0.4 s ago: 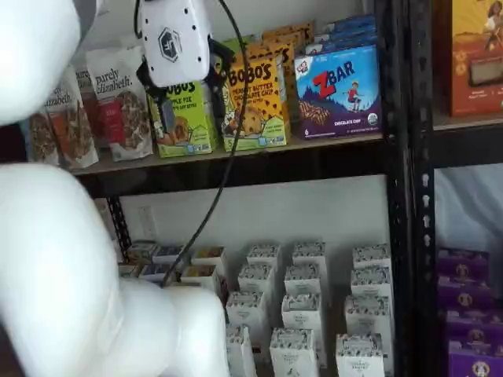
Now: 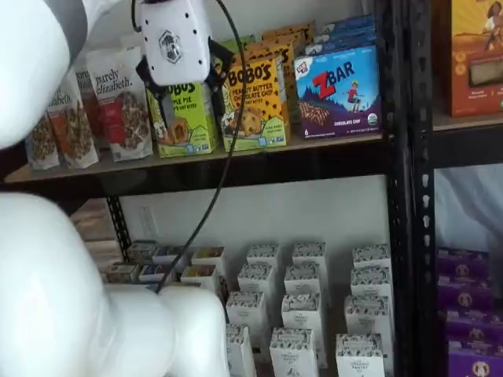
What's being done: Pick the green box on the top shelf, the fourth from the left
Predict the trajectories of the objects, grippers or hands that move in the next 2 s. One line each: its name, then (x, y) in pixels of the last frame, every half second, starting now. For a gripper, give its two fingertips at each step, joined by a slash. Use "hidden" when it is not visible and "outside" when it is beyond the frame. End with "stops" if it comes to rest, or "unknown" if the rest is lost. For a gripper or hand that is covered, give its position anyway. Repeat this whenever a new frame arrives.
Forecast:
white gripper with black fingers: (168, 130)/(221, 117) (169, 127)/(220, 115) (164, 115)/(214, 104) (157, 100)/(203, 90) (152, 92)/(196, 82)

